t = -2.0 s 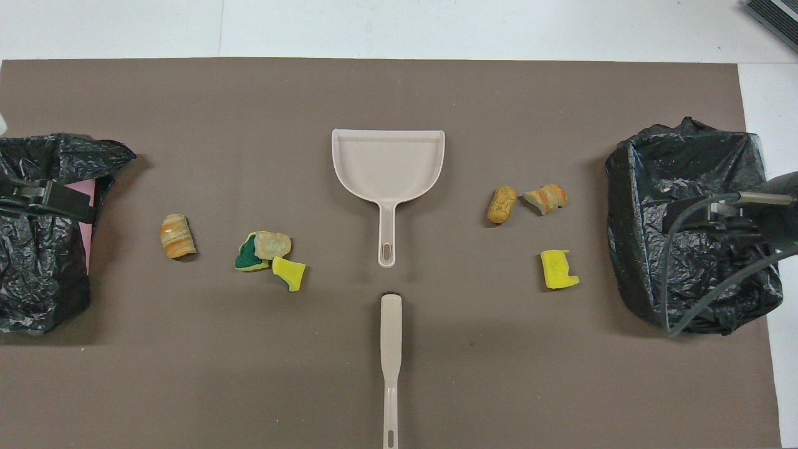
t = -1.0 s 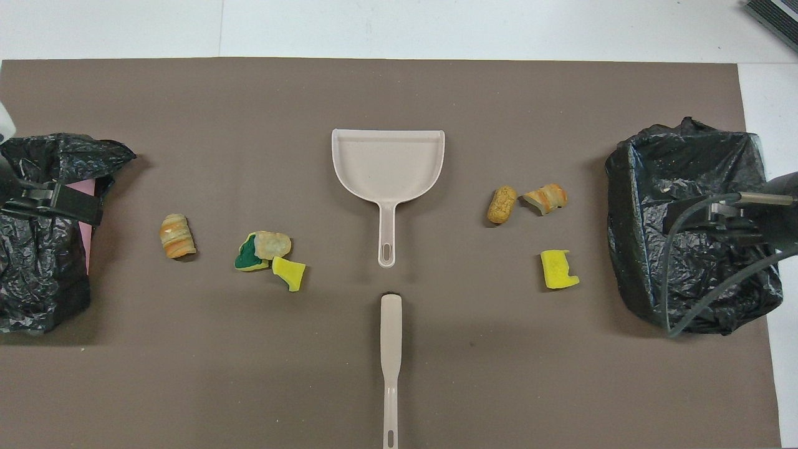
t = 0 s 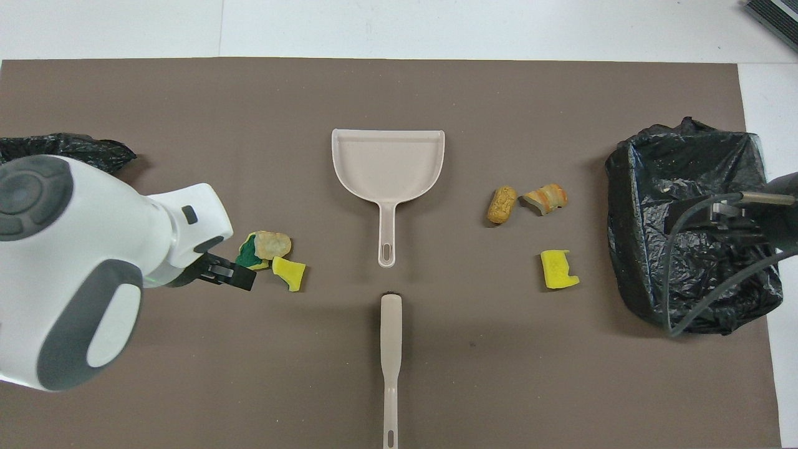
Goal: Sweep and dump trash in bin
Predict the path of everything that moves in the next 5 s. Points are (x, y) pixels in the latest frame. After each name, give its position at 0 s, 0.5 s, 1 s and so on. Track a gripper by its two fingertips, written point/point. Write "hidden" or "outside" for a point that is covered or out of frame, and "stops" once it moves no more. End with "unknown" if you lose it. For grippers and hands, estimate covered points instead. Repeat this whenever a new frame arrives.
beige dustpan: (388, 177) (388, 177) (388, 177) (388, 177) (388, 177) (388, 177) (388, 177) (389, 178) (395, 185) (401, 190) (401, 190)
beige hand brush: (390, 367) (390, 367) (390, 367) (390, 367) (386, 367) (375, 367) (332, 358) (270, 336) (206, 309) (152, 295) (137, 293)
yellow sponge wedge: (289, 273) (289, 273) (289, 273) (289, 273) (289, 273) (289, 273) (289, 273) (280, 275) (253, 282) stops
robot's left gripper: (245, 279)/(191, 263) (335, 326)/(286, 314) (399, 372)/(351, 364) (421, 398)/(374, 391) (410, 393)/(375, 389) (389, 389)/(376, 388) (343, 367)/(330, 368) (283, 355)/(269, 358) (227, 326)/(214, 332) (154, 314)/(140, 319) (154, 311)/(141, 315)
robot's right gripper: (741, 236)/(670, 225) (730, 238)/(661, 228) (693, 227)/(629, 221) (599, 216)/(541, 219) (516, 204)/(465, 214) (436, 206)/(388, 213) (403, 215)/(358, 220) (402, 219)/(364, 222) (405, 222)/(391, 223) (413, 238)/(412, 238) (421, 249)/(405, 252)

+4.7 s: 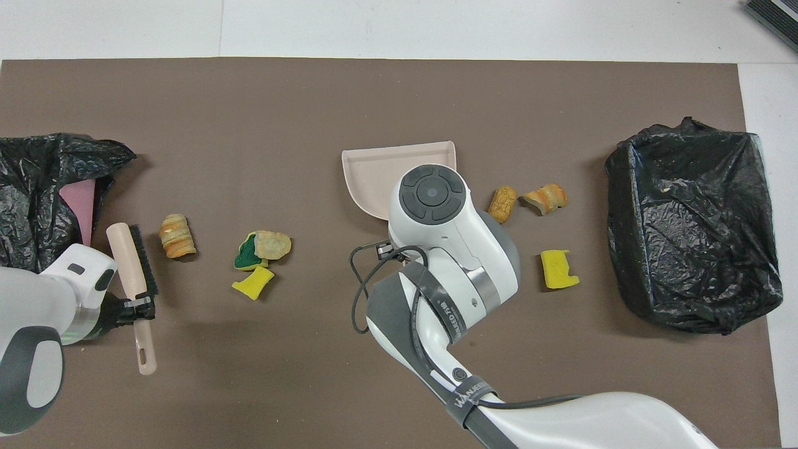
beige dustpan: (401, 190) (401, 190) (401, 190) (389, 194) (370, 205) (386, 219) (390, 230) (392, 239) (394, 244) stops
beige hand brush: (133, 293) (141, 293) (143, 293) (158, 294) (191, 293) (211, 293) (227, 297) (250, 297) (285, 292) (339, 282) (365, 277)
striped croissant piece: (177, 236) (177, 236) (177, 236) (184, 236) (223, 236) (244, 240) (250, 242) (267, 240) (299, 235) (351, 225) (378, 221)
pale croissant piece: (273, 244) (273, 244) (273, 244) (273, 244) (273, 244) (282, 246) (288, 246) (304, 241) (336, 231) (385, 224) (408, 228)
green and yellow sponge piece: (251, 253) (251, 253) (251, 253) (251, 253) (251, 253) (263, 258) (271, 259) (290, 257) (321, 248) (369, 235) (397, 237)
yellow sponge wedge: (253, 282) (253, 282) (253, 282) (253, 282) (253, 282) (257, 284) (260, 284) (278, 282) (317, 276) (385, 262) (420, 248)
robot's left gripper: (148, 312)/(135, 317) (155, 311)/(142, 315) (156, 311)/(142, 315) (167, 313)/(154, 315) (198, 312)/(185, 313) (219, 312)/(206, 312) (237, 315)/(225, 317) (253, 316)/(240, 320) (301, 307)/(290, 311) (375, 299)/(364, 302) (382, 293)/(370, 296)
robot's right gripper: (412, 252)/(412, 252) (426, 245)/(401, 250) (422, 253)/(397, 258) (413, 258)/(398, 262) (424, 255)/(411, 265) (459, 236)/(453, 251) (465, 232)/(463, 248) (467, 234)/(467, 250) (469, 238)/(468, 254) stops

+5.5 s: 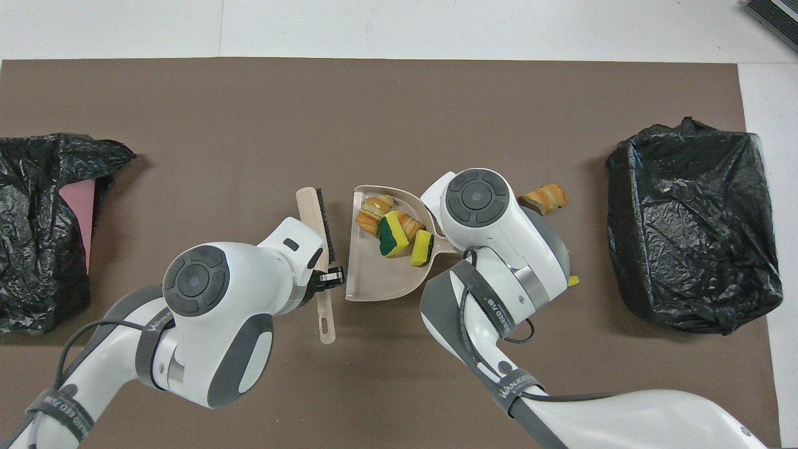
beige dustpan: (397, 242) (434, 219) (528, 215) (638, 225) (729, 234) (748, 232) (749, 231) (761, 228) (745, 203) (719, 189) (646, 171)
beige hand brush: (317, 261) (319, 299) (364, 355) (372, 363) stops
striped croissant piece: (373, 213) (411, 185) (492, 180) (598, 193) (688, 203) (703, 202) (685, 203) (670, 205) (660, 201) stops
pale croissant piece: (407, 226) (444, 200) (533, 194) (641, 202) (733, 209) (750, 210) (728, 213) (709, 216) (692, 219) (690, 224) (690, 227)
green and yellow sponge piece: (393, 233) (427, 209) (517, 203) (628, 215) (720, 223) (731, 224) (704, 227) (695, 230) (680, 230) stops
yellow sponge wedge: (421, 247) (457, 225) (552, 218) (665, 227) (758, 235) (764, 240) (719, 260) (699, 272) (693, 270) (698, 268) hidden
robot's left gripper: (330, 280)/(318, 283) (335, 318)/(322, 321) (376, 373)/(363, 375) (384, 385)/(371, 387) (392, 346)/(346, 355) (344, 272)/(295, 281) (278, 204)/(228, 209) (213, 188)/(157, 192) (163, 199)/(99, 201) (122, 207)/(56, 210) (100, 214)/(33, 216)
robot's right gripper: (473, 238)/(473, 254) (516, 218)/(514, 235) (616, 206)/(616, 224) (767, 217)/(770, 236) outside outside outside outside outside outside (755, 197)/(743, 218)

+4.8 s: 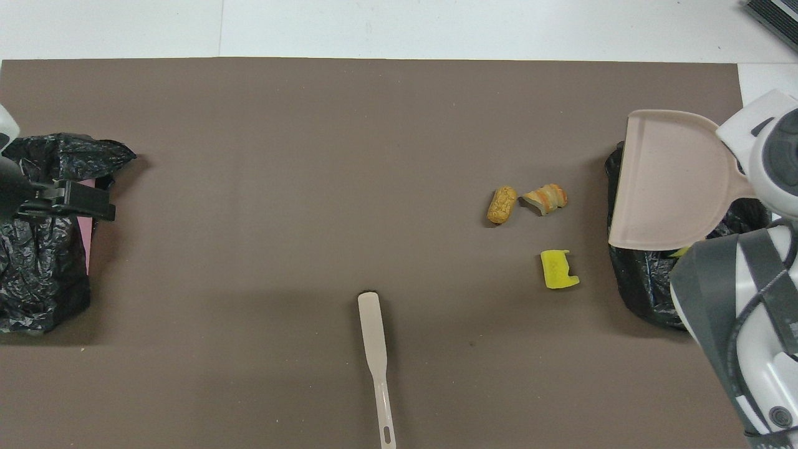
beige dustpan: (682, 182) (599, 167) (527, 168) (433, 161) (379, 166) (363, 169) (366, 178) stops
robot's left gripper: (107, 212)/(42, 215) (90, 220)/(20, 222) (91, 216)/(21, 216) (96, 216)/(26, 216) (96, 217)/(26, 216) (97, 218)/(28, 216) (101, 222)/(32, 219) (126, 216)/(58, 209) (192, 210)/(126, 204) (257, 199)/(195, 202) (336, 199)/(282, 205)
robot's right gripper: outside/(797, 202) (683, 228)/(662, 239) (578, 241)/(556, 246) (463, 227)/(444, 230) (387, 232)/(370, 233) (376, 228)/(359, 230) (378, 237)/(362, 238) (391, 236)/(356, 236) (396, 256)/(355, 256) (408, 355)/(366, 360) (408, 405)/(368, 411)

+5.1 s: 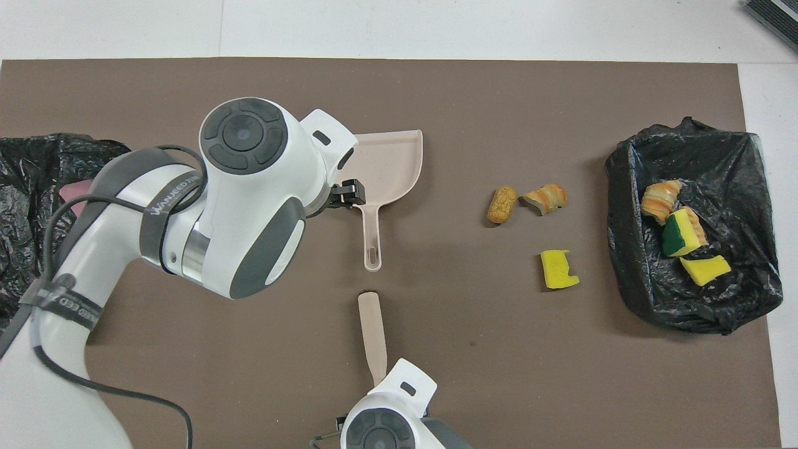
beige dustpan: (367, 180) (367, 180) (367, 180) (367, 180) (367, 179) (371, 178) (376, 177) (378, 200) (385, 231) (394, 239) (398, 236)
beige hand brush: (377, 365) (377, 365) (377, 365) (389, 361) (439, 356) (504, 349) (569, 343) (574, 320) (565, 295) (548, 284) (509, 288)
notched yellow sponge piece: (557, 269) (557, 269) (557, 269) (557, 269) (557, 269) (557, 269) (557, 269) (551, 264) (543, 253) (523, 248) (473, 250)
robot's left gripper: (346, 201)/(293, 207) (374, 210)/(324, 214) (396, 229)/(350, 233) (400, 227)/(357, 231) (384, 226)/(369, 228) (362, 223)/(346, 221) (342, 225)/(329, 215) (321, 230)/(314, 216) (326, 254)/(323, 238) (336, 253)/(334, 237) (343, 257)/(340, 242)
robot's right gripper: (405, 408)/(366, 415) (402, 411)/(371, 417) (392, 411)/(379, 414) (394, 409)/(381, 409) (439, 407)/(425, 405) (516, 407)/(501, 402) (579, 393)/(564, 387) (567, 365)/(553, 360) (559, 332)/(545, 327) (550, 326)/(537, 322) (509, 335)/(496, 334)

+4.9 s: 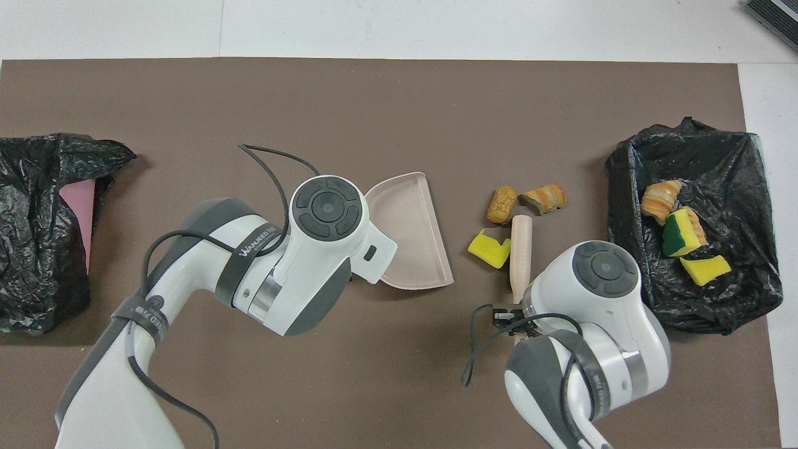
beige dustpan: (395, 236) (406, 238) (407, 237) (408, 237) (413, 238) (413, 238) (413, 239) (411, 239) (395, 228) (359, 207) (311, 193)
beige hand brush: (520, 287) (475, 293) (485, 276) (552, 231) (581, 220) (561, 231) (502, 248) (474, 253) (470, 258) (463, 272) (439, 325)
notched yellow sponge piece: (489, 249) (424, 252) (424, 248) (425, 247) (430, 247) (430, 248) (427, 252) (426, 254) (409, 243) (371, 223) (324, 211)
brown bread nugget: (501, 205) (496, 205) (496, 205) (496, 205) (496, 205) (487, 205) (440, 210) (412, 210) (389, 197) (353, 175) (305, 157)
tapered croissant piece: (545, 198) (545, 198) (545, 198) (544, 198) (542, 198) (528, 200) (470, 210) (439, 216) (418, 206) (382, 185) (340, 168)
robot's left gripper: (339, 255)/(336, 239) (349, 259)/(346, 244) (351, 259)/(347, 244) (354, 262)/(349, 248) (361, 270)/(354, 255) (360, 270)/(354, 256) (360, 271)/(354, 256) (360, 269)/(355, 254) (350, 259)/(345, 245) (297, 230)/(293, 215) (235, 216)/(231, 199)
robot's right gripper: (524, 331)/(511, 330) (483, 340)/(470, 341) (499, 322)/(485, 323) (578, 268)/(564, 271) (606, 259)/(592, 261) (583, 267)/(570, 270) (521, 285)/(509, 289) (493, 297)/(480, 301) (491, 309)/(477, 313) (481, 320)/(467, 323) (452, 377)/(437, 378)

